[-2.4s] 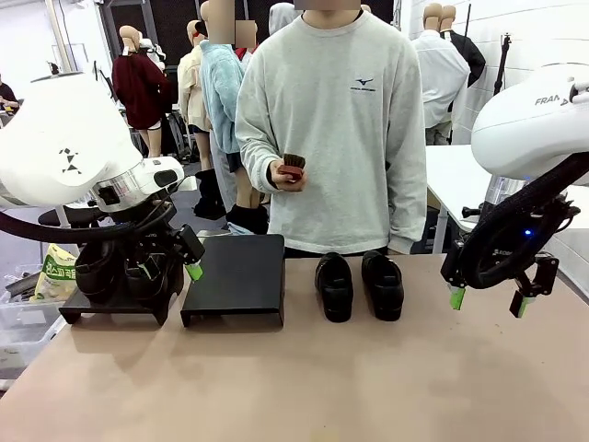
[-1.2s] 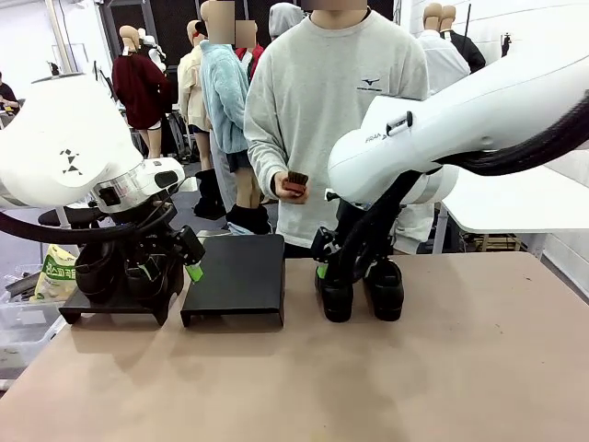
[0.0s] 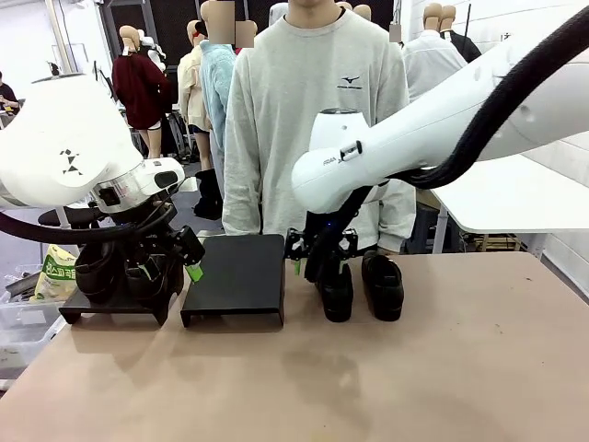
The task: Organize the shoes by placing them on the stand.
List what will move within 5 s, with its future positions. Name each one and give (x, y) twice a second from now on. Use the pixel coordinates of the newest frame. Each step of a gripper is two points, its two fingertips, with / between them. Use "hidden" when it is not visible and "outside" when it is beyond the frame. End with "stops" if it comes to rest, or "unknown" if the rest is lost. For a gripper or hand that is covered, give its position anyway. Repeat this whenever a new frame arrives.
black leather shoe: (334, 286) (334, 286) (334, 286) (335, 287) (335, 287) (331, 273) (330, 281) (330, 294) (325, 324) (318, 348) (312, 360)
robot's right gripper: (338, 272)/(299, 272) (333, 275)/(296, 275) (332, 280)/(297, 281) (327, 285)/(308, 286) (321, 287)/(320, 287) (318, 275)/(317, 275) (310, 284)/(308, 284) (313, 286)/(311, 286) (307, 324)/(305, 324) (299, 351)/(298, 352) (292, 361)/(287, 362)

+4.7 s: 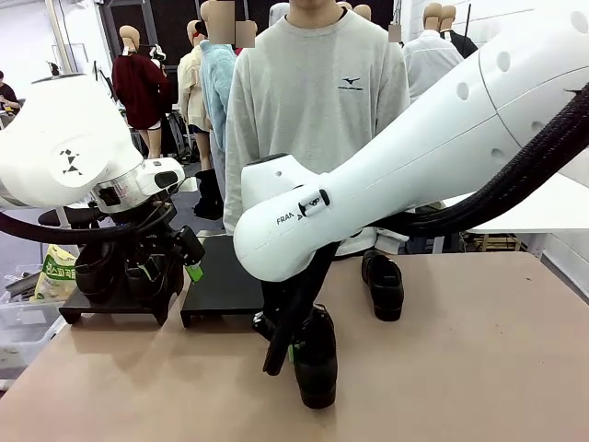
robot's left gripper: (197, 278)/(158, 276) (197, 278)/(158, 276) (197, 278)/(158, 276) (197, 278)/(158, 276) (197, 278)/(158, 276) (197, 278)/(158, 276) (197, 278)/(158, 276) (243, 310)/(202, 308) (280, 351)/(238, 345) (277, 342)/(233, 337) (293, 350)/(245, 349)
robot's right gripper: (296, 358)/(294, 358) (297, 359)/(281, 361) (308, 334)/(268, 339) (313, 333)/(265, 338) (313, 331)/(264, 336) (314, 329)/(265, 334) (408, 283)/(354, 284) (492, 306)/(433, 294) (492, 304)/(434, 288) stops

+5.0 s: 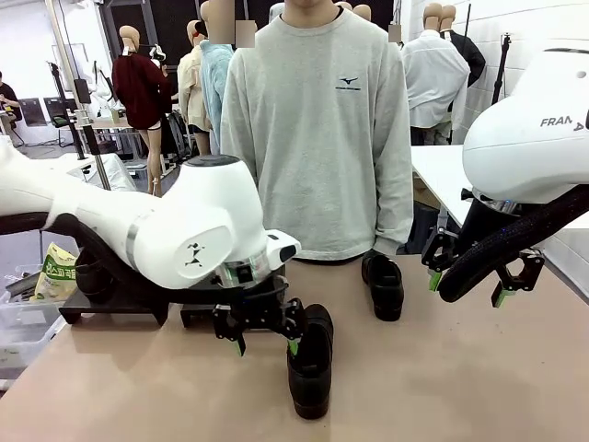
black leather shoe: (310, 362) (310, 362) (310, 362) (312, 362) (318, 363) (276, 294) (229, 247) (212, 243) (205, 246) (206, 253) (206, 259)
robot's left gripper: (293, 350)/(245, 349) (307, 354)/(260, 354) (305, 372)/(275, 372) (297, 371)/(289, 370) (295, 374)/(293, 374) (273, 300)/(270, 300) (211, 258)/(209, 258) (195, 260)/(193, 261) (187, 258)/(185, 259) (190, 270)/(188, 271) (190, 274)/(189, 274)

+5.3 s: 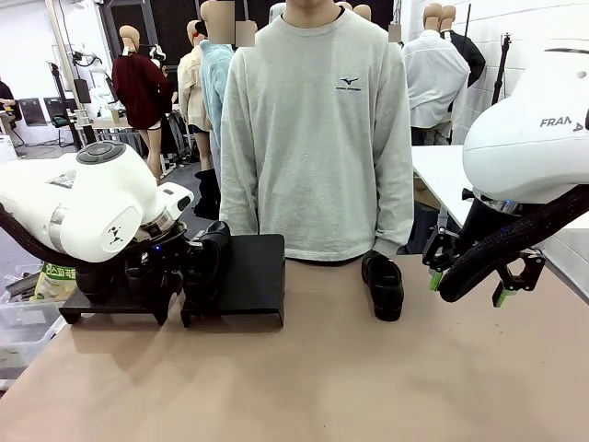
robot's left gripper: (191, 274)/(186, 275) (199, 268)/(177, 273) (205, 260)/(167, 268) (205, 260)/(167, 269) (205, 260)/(167, 269) (209, 233)/(169, 241) (234, 294)/(190, 299) (227, 335)/(180, 333) stops
robot's right gripper: (493, 304)/(435, 287) (493, 304)/(435, 287) (493, 304)/(435, 287) (493, 304)/(435, 287) (493, 304)/(435, 287) (493, 304)/(435, 287) (493, 304)/(435, 288) (493, 304)/(435, 288) (437, 281)/(386, 271) (404, 259)/(363, 254) (388, 268)/(350, 265)

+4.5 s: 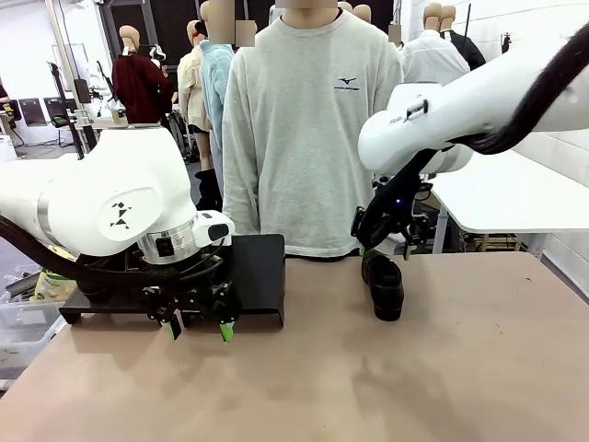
black leather shoe: (383, 285) (383, 285) (383, 285) (383, 285) (381, 285) (381, 285) (383, 271) (373, 305) (362, 340) (358, 350) (353, 360)
robot's right gripper: (404, 259)/(363, 254) (388, 268)/(350, 265) (386, 281)/(349, 280) (380, 283)/(347, 282) (368, 286)/(354, 286) (365, 286)/(364, 286) (366, 266)/(365, 266) (359, 297)/(357, 297) (335, 338)/(334, 338) (335, 363)/(329, 363) (348, 357)/(316, 355)

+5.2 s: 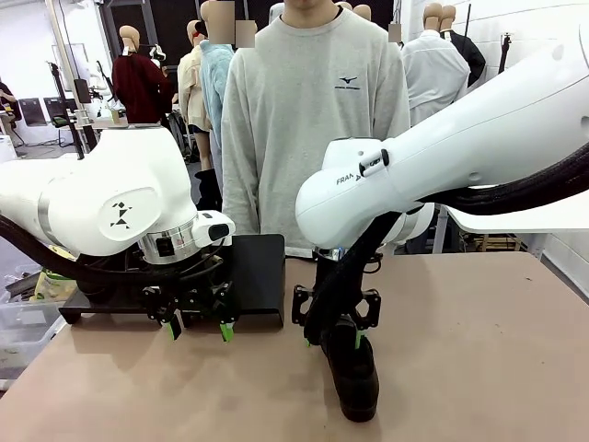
robot's left gripper: (228, 337)/(181, 335) (228, 337)/(181, 335) (228, 337)/(181, 335) (228, 337)/(181, 335) (227, 337)/(180, 335) (235, 344)/(188, 341) (309, 372)/(256, 374) (335, 357)/(282, 363) (348, 360)/(296, 366) (351, 360)/(302, 369) (352, 374)/(311, 380)
robot's right gripper: (352, 348)/(310, 345) (357, 346)/(307, 343) (356, 346)/(307, 343) (370, 316)/(320, 313) (480, 265)/(426, 260) (510, 275)/(456, 268) stops

